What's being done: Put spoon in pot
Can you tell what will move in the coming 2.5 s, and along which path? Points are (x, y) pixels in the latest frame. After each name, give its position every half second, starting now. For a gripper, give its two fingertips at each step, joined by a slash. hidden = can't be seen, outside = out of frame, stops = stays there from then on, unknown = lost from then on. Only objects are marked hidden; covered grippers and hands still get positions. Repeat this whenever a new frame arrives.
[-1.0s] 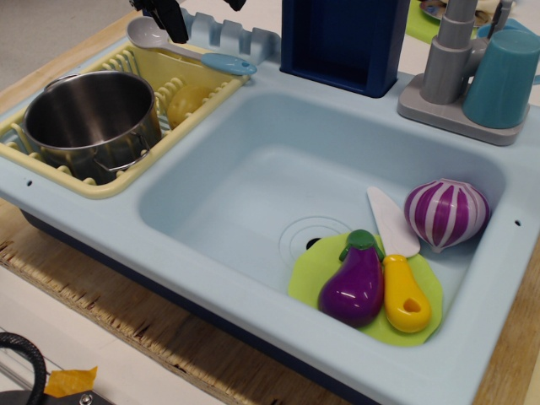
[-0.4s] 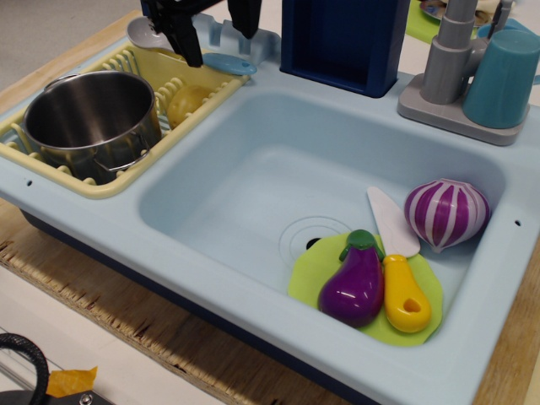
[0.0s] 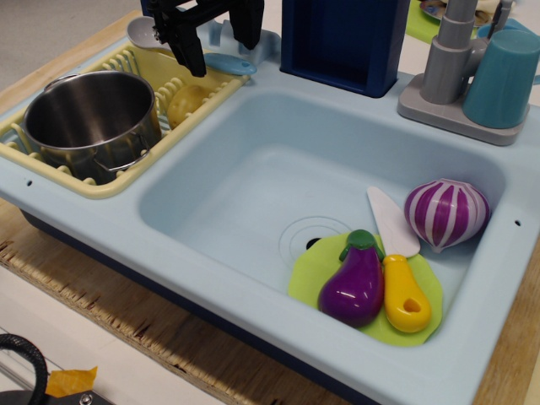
grey spoon with blue handle: (187, 51) (189, 49) (191, 42) (174, 32) (132, 13) (121, 51)
black robot gripper: (199, 75)/(251, 47) (206, 83)/(250, 60) (211, 78)/(236, 60) (194, 69)/(218, 51) (149, 46)/(175, 28) (164, 80)/(183, 58)

